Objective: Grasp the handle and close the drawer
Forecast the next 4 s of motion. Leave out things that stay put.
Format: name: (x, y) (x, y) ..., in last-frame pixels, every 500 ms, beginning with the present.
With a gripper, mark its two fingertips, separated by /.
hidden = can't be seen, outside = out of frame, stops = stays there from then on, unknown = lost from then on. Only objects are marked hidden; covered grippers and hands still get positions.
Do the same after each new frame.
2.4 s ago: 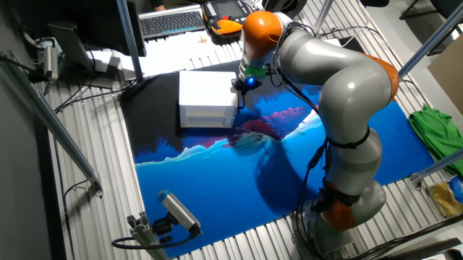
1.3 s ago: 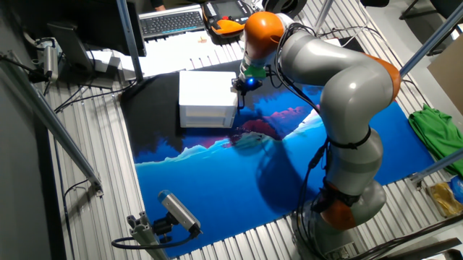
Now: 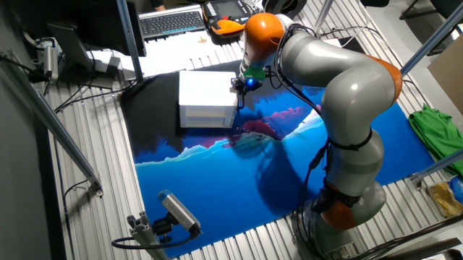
gripper: (240, 92)/(243, 92) (240, 91)/(244, 91) (244, 88)/(246, 88) (248, 85)/(248, 85) (255, 81)/(255, 81) stops

